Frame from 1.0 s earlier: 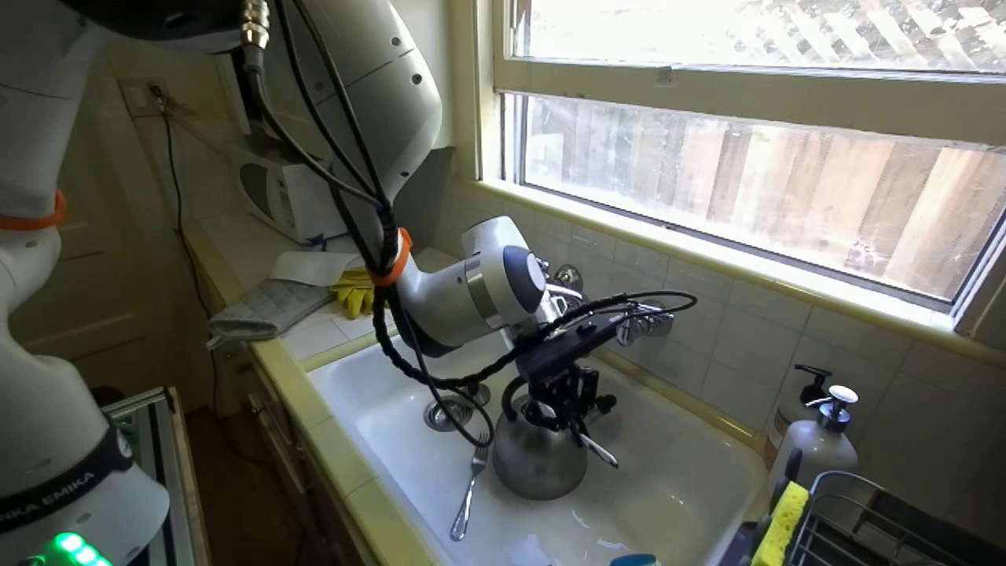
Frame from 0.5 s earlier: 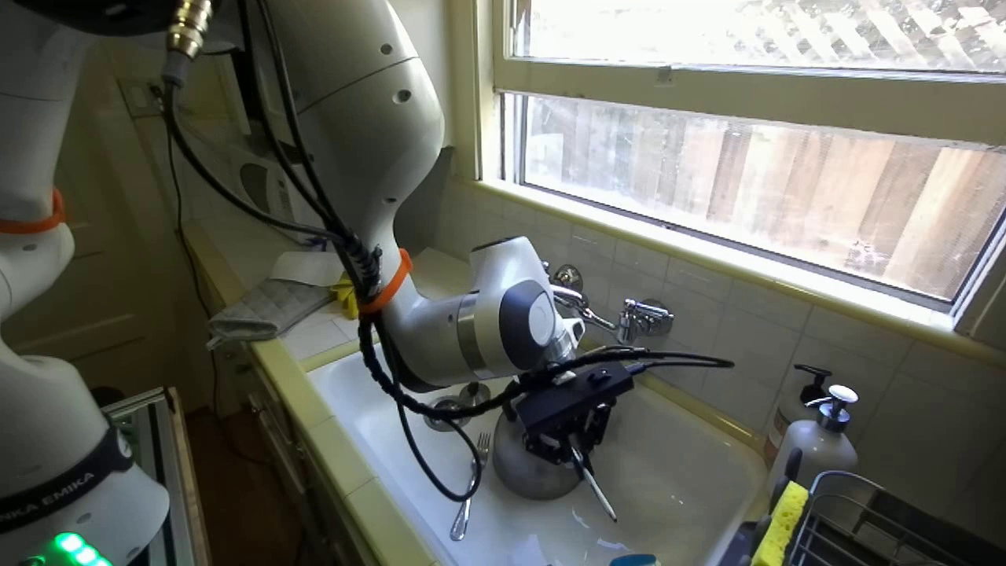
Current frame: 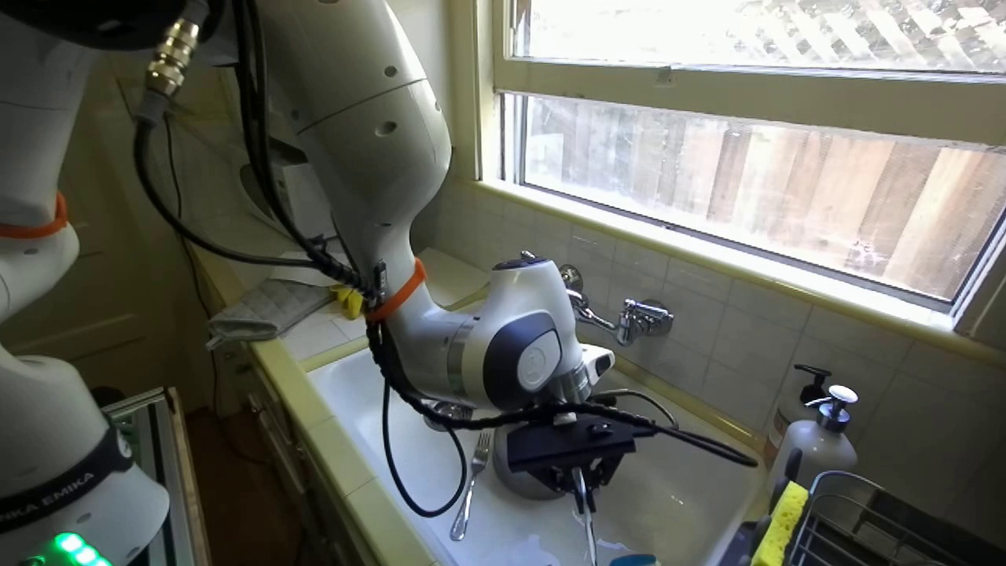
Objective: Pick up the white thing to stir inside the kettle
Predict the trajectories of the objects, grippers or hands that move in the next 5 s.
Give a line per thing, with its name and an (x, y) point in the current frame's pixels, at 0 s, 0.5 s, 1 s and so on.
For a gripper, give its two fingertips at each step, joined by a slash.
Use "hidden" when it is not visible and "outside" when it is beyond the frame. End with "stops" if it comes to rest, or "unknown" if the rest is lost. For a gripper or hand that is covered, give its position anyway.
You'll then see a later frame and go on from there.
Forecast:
white spatula with metal handle: (585, 513) (583, 534) (593, 548) hidden hidden (618, 546) stops
gripper: (591, 506)/(584, 508) (589, 527)/(582, 526) (599, 550)/(592, 548) (603, 558)/(596, 555) (616, 561)/(592, 550) (629, 558)/(575, 532) (628, 527)/(574, 499) (629, 505)/(574, 479) (595, 475)/(542, 451) (565, 432)/(513, 417) (557, 400)/(507, 392)

